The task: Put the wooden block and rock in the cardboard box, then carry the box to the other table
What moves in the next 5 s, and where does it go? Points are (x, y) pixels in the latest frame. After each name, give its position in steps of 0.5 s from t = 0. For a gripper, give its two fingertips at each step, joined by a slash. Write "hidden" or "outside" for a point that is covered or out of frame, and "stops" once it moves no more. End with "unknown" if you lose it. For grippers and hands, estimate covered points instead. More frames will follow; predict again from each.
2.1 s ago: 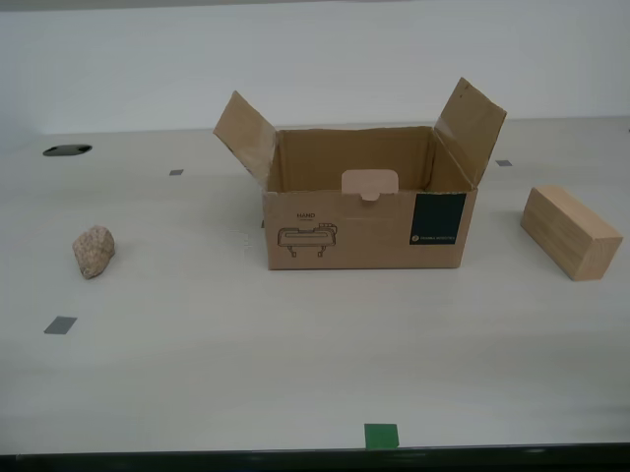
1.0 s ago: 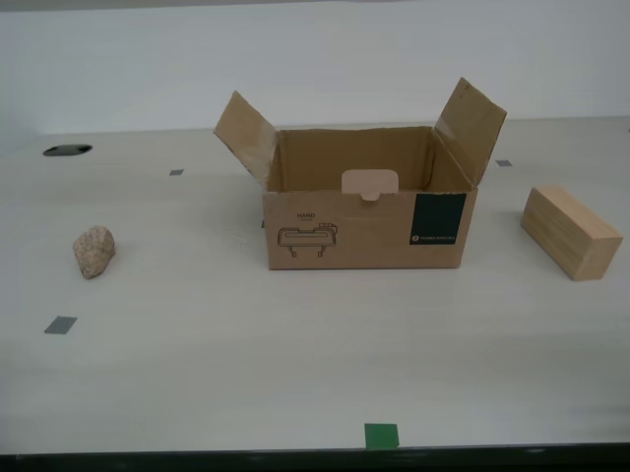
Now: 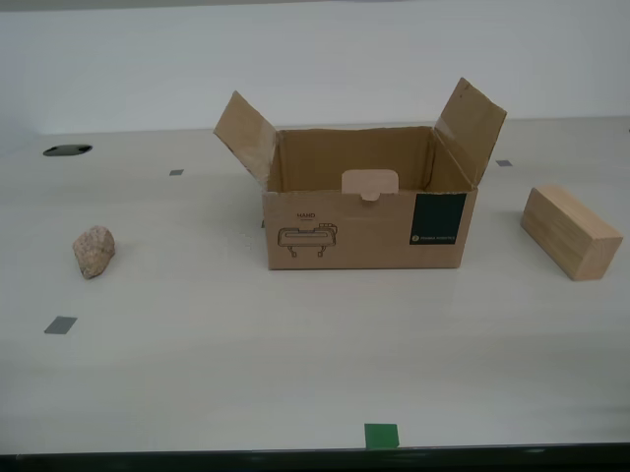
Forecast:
left gripper: outside outside outside (0, 40)/(20, 29) (0, 84)/(43, 74) (0, 121)/(65, 111) (4, 135)/(78, 125) (11, 137)/(84, 127) (20, 149)/(91, 139) (33, 177)/(101, 169) (44, 200)/(109, 191)
right gripper: outside outside outside outside (605, 46)/(628, 49) (585, 68)/(628, 71) (565, 113)/(626, 116) (554, 164)/(618, 165) (545, 196)/(611, 197) (539, 199)/(603, 199) (532, 202)/(595, 201)

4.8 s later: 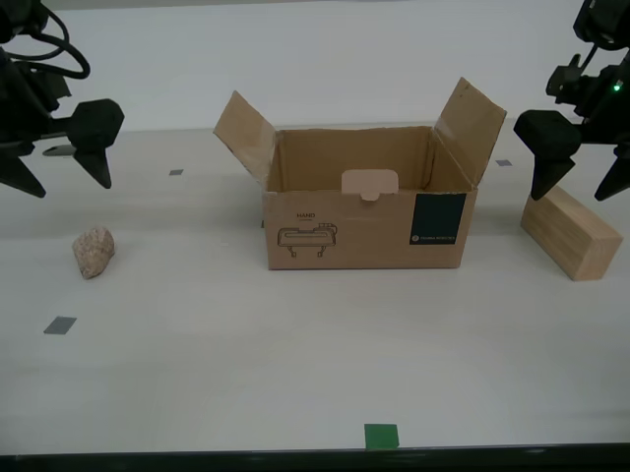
left gripper: (42, 196)/(108, 187) (47, 206)/(111, 198) (53, 214)/(116, 206) (56, 219)/(118, 212) (51, 222)/(114, 218) (46, 231)/(110, 227) (55, 238)/(117, 230) (49, 243)/(114, 235) (48, 237)/(114, 233) (52, 233)/(117, 227) (56, 236)/(120, 231)
right gripper: (534, 199)/(597, 199) (529, 208)/(592, 206) (526, 215)/(589, 211) (525, 216)/(590, 212) (524, 216)/(590, 212) (523, 215)/(589, 212) (523, 215)/(588, 212) (522, 215)/(587, 212) stops

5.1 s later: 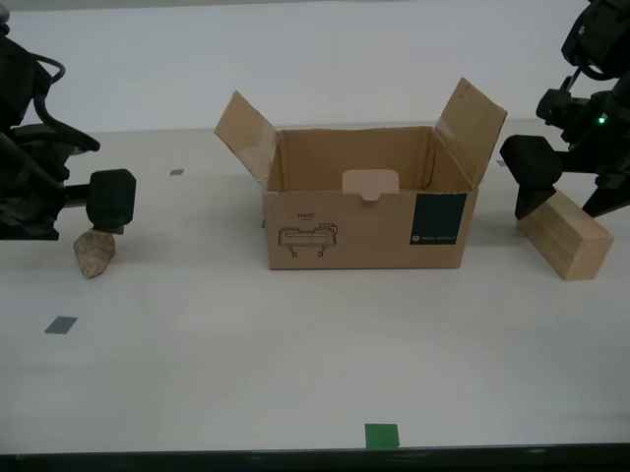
left gripper: (57, 237)/(121, 232) (61, 251)/(124, 249) (64, 262)/(126, 261) (65, 261)/(128, 259) (65, 261)/(128, 259) (65, 261)/(128, 259) (65, 261)/(128, 259) (65, 261)/(128, 259) (69, 255)/(131, 252) stops
right gripper: (518, 218)/(584, 213) (518, 218)/(583, 213) (518, 218)/(583, 213) (517, 218)/(582, 212) (515, 219)/(581, 212) (519, 229)/(586, 220) (523, 237)/(591, 226) stops

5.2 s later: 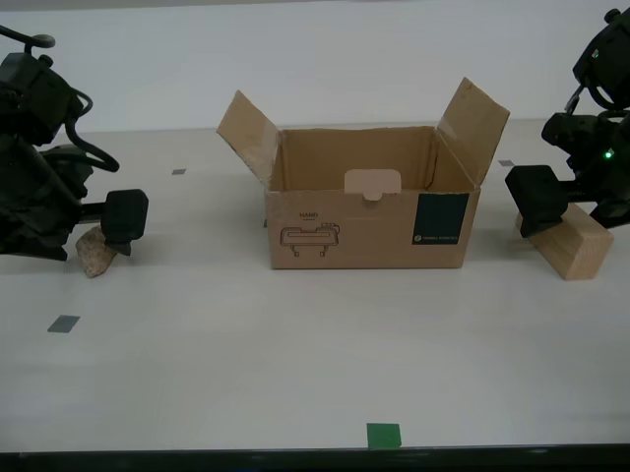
speckled rock: (94, 252) (94, 251) (91, 224) (87, 198) (84, 177) hidden hidden hidden hidden (313, 12) (319, 21)
wooden block: (565, 232) (560, 232) (563, 214) (565, 196) (573, 149) (598, 2) hidden hidden hidden (494, 9) (467, 18)
left gripper: (66, 258)/(129, 254) (69, 260)/(125, 256) (68, 232)/(117, 230) (67, 205)/(109, 204) (66, 183)/(103, 184) outside outside outside outside (295, 14)/(333, 15) (298, 24)/(337, 26)
right gripper: (524, 236)/(591, 225) (535, 236)/(583, 224) (540, 217)/(587, 205) (544, 199)/(591, 187) (548, 185)/(595, 172) outside outside outside outside outside (452, 3)/(503, 10)

